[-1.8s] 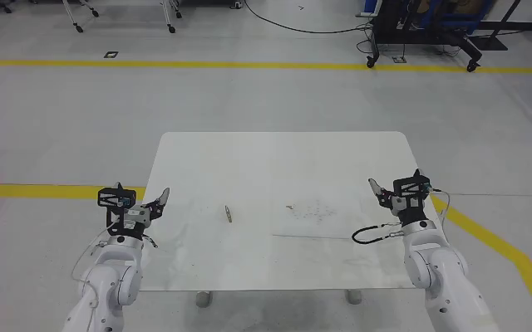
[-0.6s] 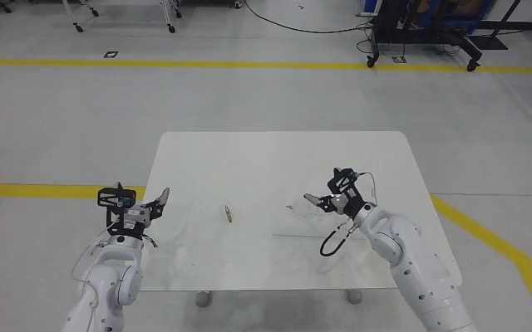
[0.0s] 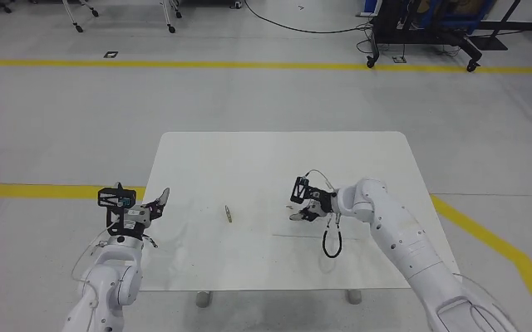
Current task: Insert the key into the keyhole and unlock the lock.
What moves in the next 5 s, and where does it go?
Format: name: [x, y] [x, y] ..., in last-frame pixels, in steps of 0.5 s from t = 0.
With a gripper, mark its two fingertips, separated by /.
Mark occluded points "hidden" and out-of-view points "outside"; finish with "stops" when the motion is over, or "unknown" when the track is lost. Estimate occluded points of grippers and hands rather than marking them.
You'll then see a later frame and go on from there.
small metal key: [289, 207] [289, 206] [288, 204] [289, 203] [289, 202] [293, 193] [292, 188] [281, 181] [271, 175] [268, 176] [267, 174]
robot's left gripper: [120, 185]/[173, 191] [120, 185]/[173, 191] [120, 185]/[173, 191] [134, 177]/[186, 188] [232, 150]/[266, 184] [249, 153]/[277, 185] [237, 146]/[271, 173] [243, 161]/[246, 171] [260, 169]/[261, 174] [266, 174]/[267, 178] [265, 174]/[265, 174]
robot's right gripper: [291, 222]/[299, 191] [286, 208]/[286, 205] [286, 201]/[286, 201] [285, 203]/[285, 203] [289, 199]/[289, 199] [293, 190]/[293, 190] [293, 185]/[293, 185] [286, 171]/[286, 171] [274, 172]/[274, 171] stops

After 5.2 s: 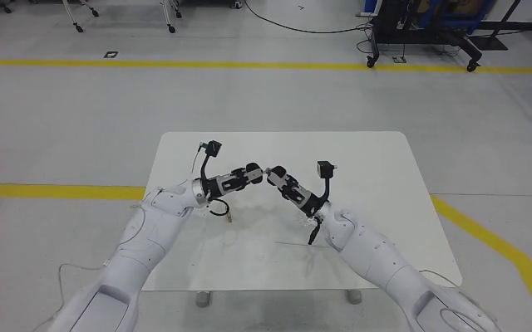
small metal key: [266, 171] [270, 181] [278, 204] [276, 206] [301, 187] [314, 179] stops
robot's left gripper: [263, 171]/[263, 171] [267, 180]/[267, 180] [275, 203]/[275, 203] [274, 204]/[274, 205] [241, 174]/[254, 191] [204, 202]/[243, 227] [215, 210]/[245, 219] [229, 212]/[231, 212] [232, 210]/[232, 211] [231, 206]/[240, 210] [235, 208]/[239, 210]
robot's right gripper: [269, 175]/[270, 171] [270, 199]/[277, 180] [280, 212]/[281, 199] [278, 205]/[279, 205] [301, 189]/[301, 189] [318, 181]/[318, 181] stops

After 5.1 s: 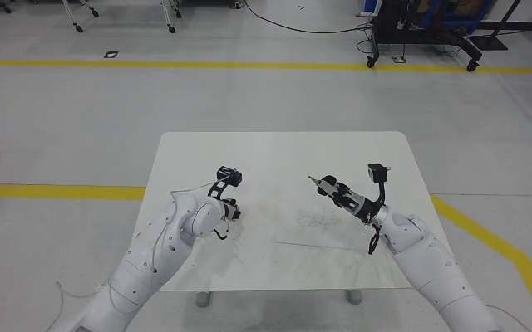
small metal key: [314, 179] [314, 179] [310, 179] [274, 168] [268, 166] [261, 164] [261, 165] [263, 174] [274, 183] [279, 190] [273, 196]
brass padlock: hidden [244, 198] [256, 191] [257, 184] [252, 185] [247, 187] [251, 194] [250, 194] [252, 189] [254, 184] [257, 182]
robot's left gripper: [237, 209]/[237, 209] [242, 194]/[243, 194] [255, 187]/[255, 187] [256, 181]/[256, 181] [256, 184]/[256, 184] [251, 178]/[251, 178] [256, 186]/[256, 186] [252, 183]/[252, 182] [256, 180]/[256, 179] [255, 177]/[255, 176] [261, 176]/[261, 176]
robot's right gripper: [318, 181]/[318, 181] [318, 181]/[318, 181] [315, 181]/[315, 181] [279, 170]/[279, 170] [268, 161]/[268, 161] [261, 170]/[261, 170] [265, 167]/[265, 167] [270, 174]/[270, 174] [283, 187]/[283, 187] [284, 191]/[284, 192] [274, 200]/[274, 200]

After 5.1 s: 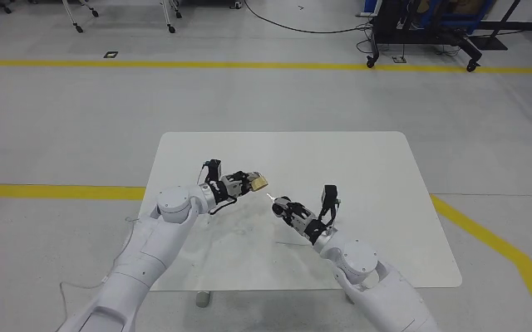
robot's left gripper: [261, 176]/[261, 175] [256, 173]/[256, 173] [258, 176]/[258, 176] [261, 178]/[261, 178] [259, 177]/[259, 177] [260, 179]/[260, 179] [257, 178]/[257, 177] [262, 183]/[262, 182] [265, 184]/[265, 184] [263, 180]/[263, 180] [265, 186]/[265, 186]
robot's right gripper: [276, 198]/[276, 198] [273, 198]/[273, 199] [270, 197]/[270, 197] [273, 192]/[273, 193] [270, 198]/[270, 198] [270, 196]/[270, 196] [269, 198]/[269, 198] [269, 198]/[269, 198] [270, 197]/[270, 197] [272, 187]/[272, 211] [287, 181]/[265, 214]

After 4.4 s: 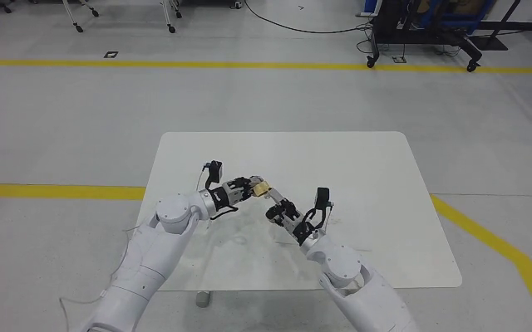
small metal key: [266, 195] [265, 195] [264, 195] [263, 195] [263, 192] [263, 190] [265, 192] [267, 196] [268, 195] [271, 193] [277, 196]
brass padlock: [259, 187] [258, 188] [258, 190] [257, 190] [256, 187] [256, 184] [260, 184] [262, 188] [262, 187] [263, 185] [270, 186]
robot's right gripper: [271, 187]/[271, 209] [283, 183]/[264, 216] [287, 177]/[267, 195] [265, 182]/[265, 183] [266, 183]/[266, 183] [266, 188]/[266, 189] [274, 190]/[264, 206] [269, 194]/[265, 201] [268, 193]/[268, 194] [272, 191]/[272, 192] [316, 172]/[291, 205]

